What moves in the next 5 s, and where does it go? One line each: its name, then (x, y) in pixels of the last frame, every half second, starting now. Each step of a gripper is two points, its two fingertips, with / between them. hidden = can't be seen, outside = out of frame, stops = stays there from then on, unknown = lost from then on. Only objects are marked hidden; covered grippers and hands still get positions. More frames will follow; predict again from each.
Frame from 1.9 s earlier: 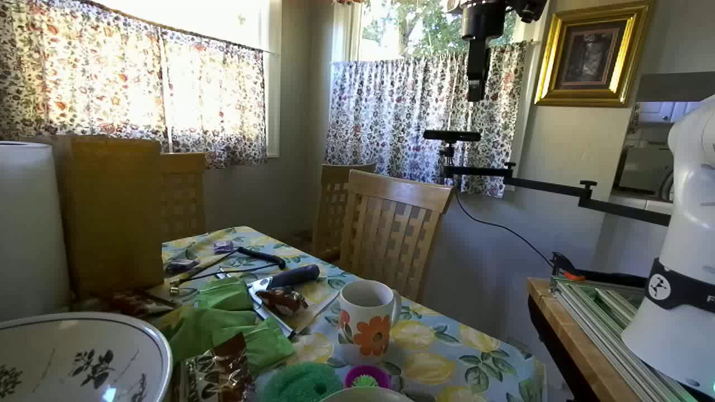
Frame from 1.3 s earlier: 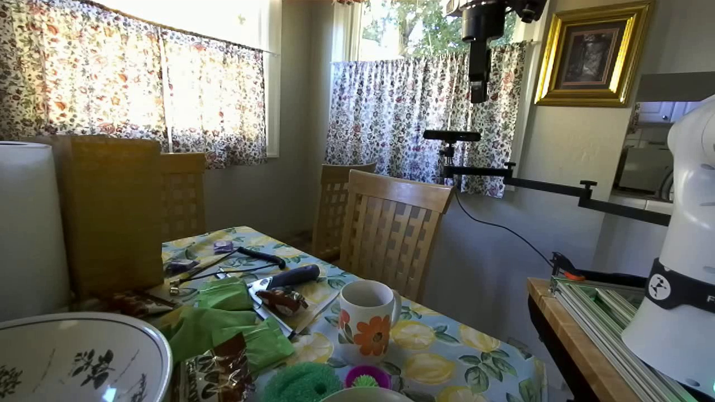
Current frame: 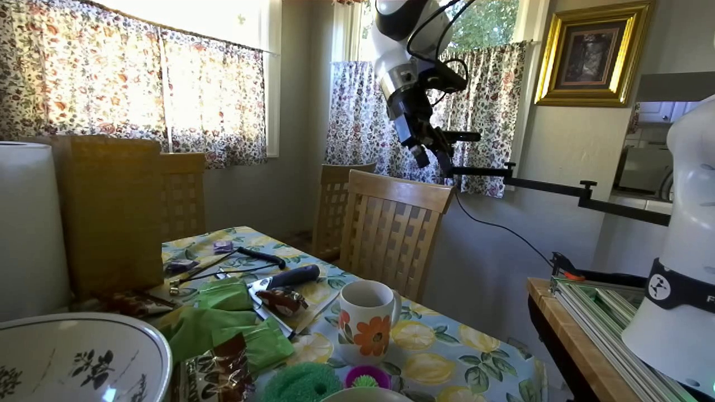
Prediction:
gripper: (447, 170)/(426, 166) (442, 175)/(420, 171) (421, 207)/(393, 202) (414, 231)/(385, 228) (406, 242)/(379, 240) (407, 244)/(380, 242) (415, 263)/(388, 264) (419, 273)/(390, 273) (420, 276)/(390, 277) (422, 281)/(392, 283) (421, 281)/(390, 283)

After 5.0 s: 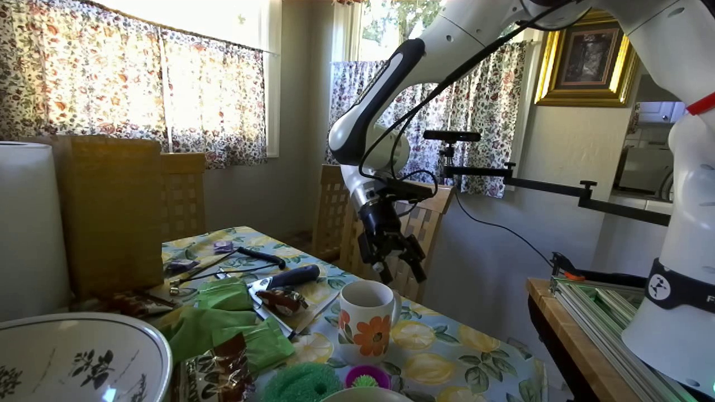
gripper: (421, 281)/(390, 283) (418, 293)/(387, 296) (422, 299)/(391, 303) (430, 296)/(399, 300) (433, 301)/(401, 305) (430, 304)/(392, 300) (435, 301)/(394, 296) (444, 301)/(402, 297) (451, 306)/(407, 305) (447, 312)/(414, 312) (439, 314)/(413, 313)

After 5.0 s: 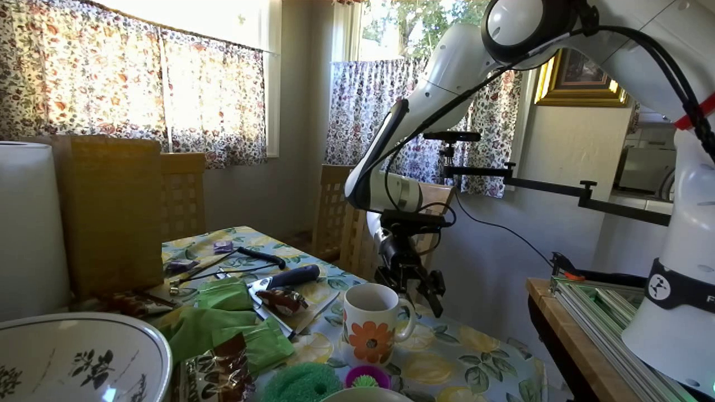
gripper: (439, 314)/(413, 313) (426, 310)/(398, 308) (423, 313)/(393, 310) (424, 317)/(394, 315) (426, 318)/(396, 317) (426, 319)/(397, 318) (421, 320)/(396, 319) (418, 320)/(395, 319) (418, 322)/(394, 320) (415, 322)/(395, 320) (409, 325)/(403, 325)

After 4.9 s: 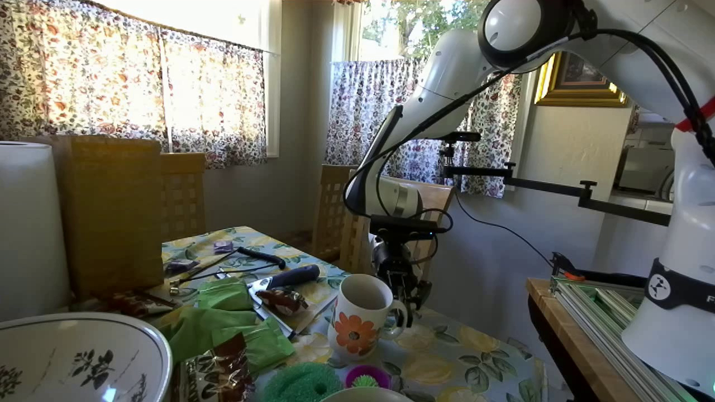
white mug with orange flowers: (362, 317) (360, 318) (359, 318) (361, 309) (364, 301) (364, 295) (358, 291) (356, 304) (357, 317) stops
gripper: (408, 323)/(402, 323) (409, 325)/(402, 325) (405, 323)/(399, 323) (404, 308)/(398, 308) (413, 302)/(407, 302) (414, 295)/(408, 295) (409, 287)/(403, 288) (408, 303)/(401, 303) (410, 314)/(404, 315) stops

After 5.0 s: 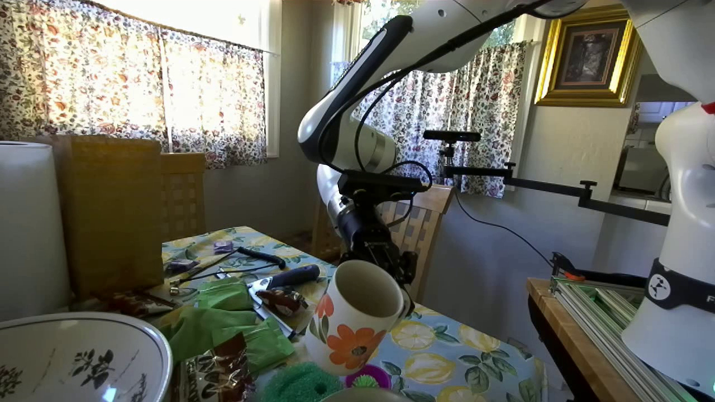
white mug with orange flowers: (355, 317) (354, 320) (346, 332) (333, 324) (319, 317) (327, 312) (331, 314) (325, 316) (320, 317) (318, 314) (320, 310)
gripper: (408, 313)/(402, 314) (407, 316)/(401, 317) (402, 323)/(396, 324) (391, 319)/(384, 321) (376, 308)/(369, 309) (383, 299)/(377, 301) (386, 300)/(380, 302) (380, 301)/(373, 303) (375, 303)/(368, 305) (375, 295)/(368, 298) (378, 289)/(372, 291)

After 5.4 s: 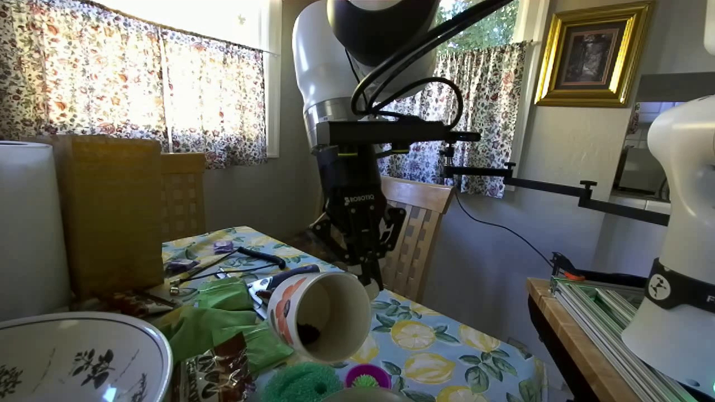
white mug with orange flowers: (320, 316) (325, 315) (331, 314) (342, 316) (352, 318) (356, 312) (356, 312) (358, 314) (361, 317) (359, 321) (357, 322)
small dark pieces: (306, 333) (311, 329) (318, 326) (330, 325) hidden hidden hidden hidden hidden hidden hidden
gripper: (376, 291)/(369, 293) (376, 288)/(369, 291) (388, 286)/(381, 288) (398, 286)/(392, 288) (404, 289)/(398, 292) (406, 278)/(400, 281) (411, 277)/(404, 280) (412, 275)/(405, 279) (413, 275)/(407, 279) (411, 278)/(404, 282) (409, 279)/(402, 283)

